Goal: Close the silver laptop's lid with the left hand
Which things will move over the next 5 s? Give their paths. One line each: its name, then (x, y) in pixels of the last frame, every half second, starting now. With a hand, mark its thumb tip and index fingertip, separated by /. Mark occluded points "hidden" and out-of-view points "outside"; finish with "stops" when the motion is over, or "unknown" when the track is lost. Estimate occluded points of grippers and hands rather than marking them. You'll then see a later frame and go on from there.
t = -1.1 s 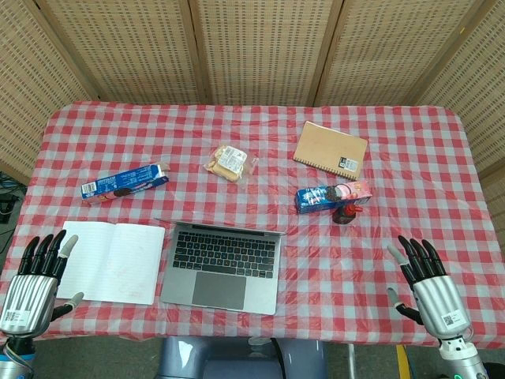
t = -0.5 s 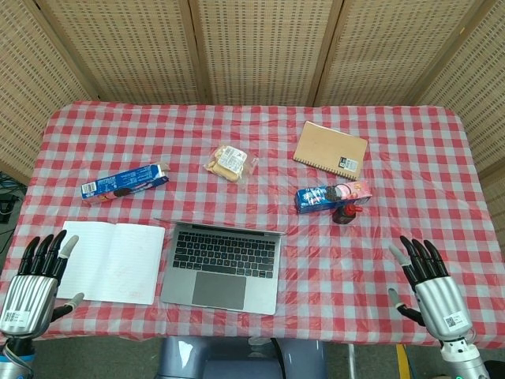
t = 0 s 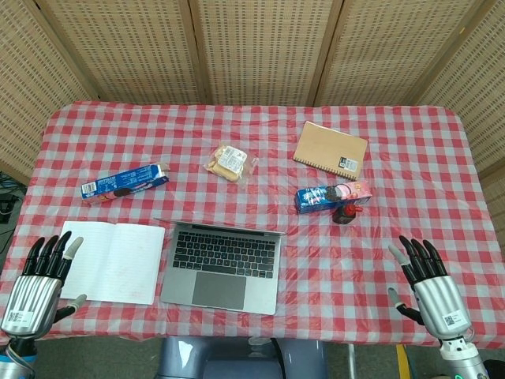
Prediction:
left robot hand: (84, 296)/(81, 238) (94, 275)/(110, 235) (133, 253)/(167, 216) (155, 232)/(188, 197) (171, 233)/(199, 209) (180, 238)/(204, 224) (180, 249)/(202, 239) (178, 264)/(198, 257) (179, 278)/(195, 274) (183, 287)/(196, 284) (188, 295)/(198, 293)

